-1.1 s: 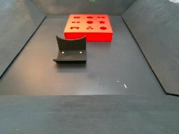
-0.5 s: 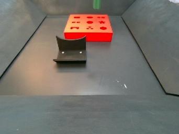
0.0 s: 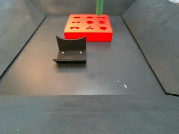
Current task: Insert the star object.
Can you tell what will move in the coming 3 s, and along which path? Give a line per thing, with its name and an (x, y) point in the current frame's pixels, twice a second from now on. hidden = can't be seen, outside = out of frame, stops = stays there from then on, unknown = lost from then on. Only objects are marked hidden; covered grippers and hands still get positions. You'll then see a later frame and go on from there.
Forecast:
green star-shaped peg: (100, 7) (101, 9) (103, 10) stops

